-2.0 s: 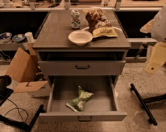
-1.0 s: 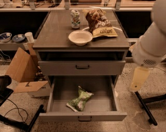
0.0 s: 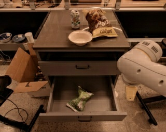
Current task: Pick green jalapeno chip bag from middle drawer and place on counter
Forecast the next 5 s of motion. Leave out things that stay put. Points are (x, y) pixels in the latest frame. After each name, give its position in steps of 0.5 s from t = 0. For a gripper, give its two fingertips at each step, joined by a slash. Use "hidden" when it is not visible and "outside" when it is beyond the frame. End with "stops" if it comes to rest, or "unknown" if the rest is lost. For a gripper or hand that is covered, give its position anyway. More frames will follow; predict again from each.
green jalapeno chip bag: (80, 100) (80, 100) (80, 100) (80, 100) (80, 100) (80, 100) (80, 100) (79, 100) (79, 100) (77, 100) (74, 98)
robot gripper with yellow fingers: (130, 101)/(128, 93) (126, 102)/(123, 94) (117, 108)/(112, 98) (110, 111)/(103, 99) (105, 110)/(96, 97) (99, 109)/(90, 96) (93, 110)/(83, 97) (88, 107)/(81, 98) (84, 103)/(81, 99) (82, 101)/(80, 98) (77, 97)/(74, 95)

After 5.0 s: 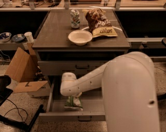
green jalapeno chip bag: (74, 98) (69, 88) (60, 74) (53, 61) (50, 50) (47, 39) (48, 26) (48, 19) (49, 12) (48, 13) (56, 30)
robot gripper with yellow fingers: (77, 97)/(74, 95) (71, 88)/(68, 85) (62, 74)/(59, 71) (55, 59)/(52, 57) (53, 48)/(49, 46) (50, 37)/(46, 35) (50, 23)/(46, 21) (51, 17)/(47, 15) (51, 10)/(47, 8) (53, 11)/(46, 7) (60, 15)/(42, 3)

